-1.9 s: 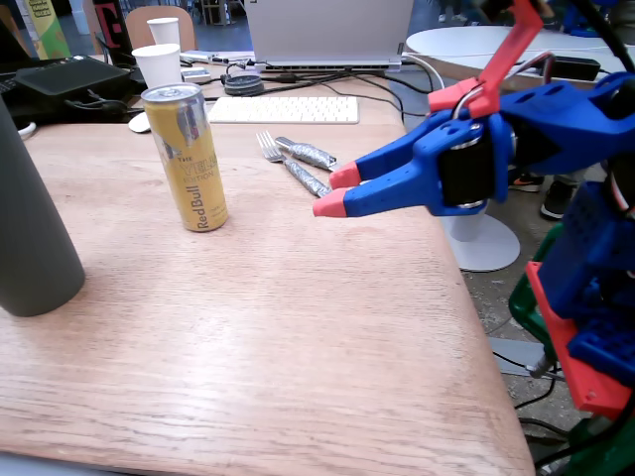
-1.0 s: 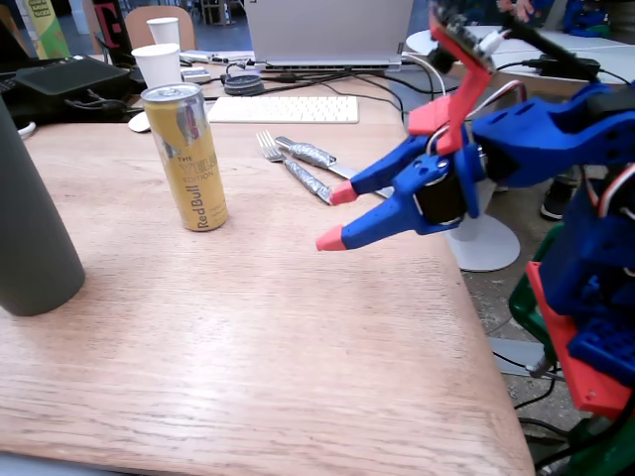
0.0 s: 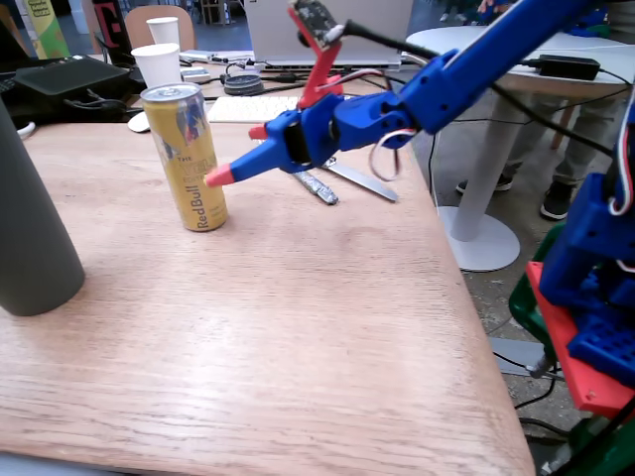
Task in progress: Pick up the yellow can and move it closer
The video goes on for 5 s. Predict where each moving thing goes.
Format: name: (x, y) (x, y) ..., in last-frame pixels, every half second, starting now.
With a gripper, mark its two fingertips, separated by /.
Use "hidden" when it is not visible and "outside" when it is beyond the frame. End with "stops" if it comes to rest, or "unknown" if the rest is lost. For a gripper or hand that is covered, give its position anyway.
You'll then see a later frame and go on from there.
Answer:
yellow Red Bull can: (188, 159) (186, 159) (184, 160) (182, 160) (178, 159) (174, 158) (159, 140) (185, 99) (261, 92) (332, 145) (355, 181)
gripper: (234, 145)/(274, 135) (197, 139)/(239, 129) (166, 150)/(209, 138) (142, 143)/(188, 131) (138, 142)/(168, 135) (137, 144)/(160, 138) (130, 113)/(155, 109) (135, 76)/(161, 74) (220, 58)/(239, 56) (298, 137)/(309, 129) (323, 183)/(333, 172)

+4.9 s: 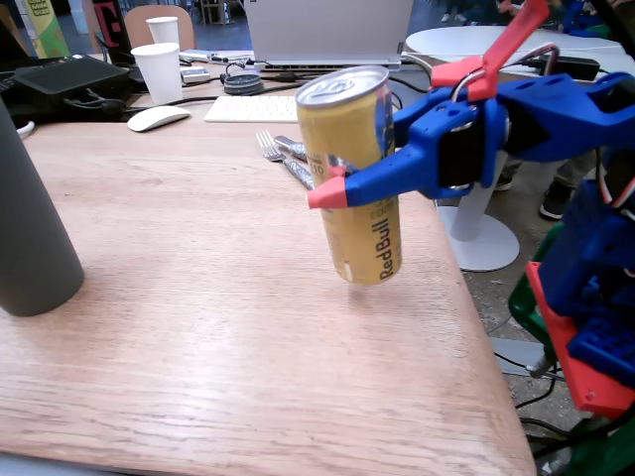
yellow Red Bull can: (353, 177) (360, 198) stops
gripper: (318, 168)/(328, 158) (326, 190)/(336, 177) stops

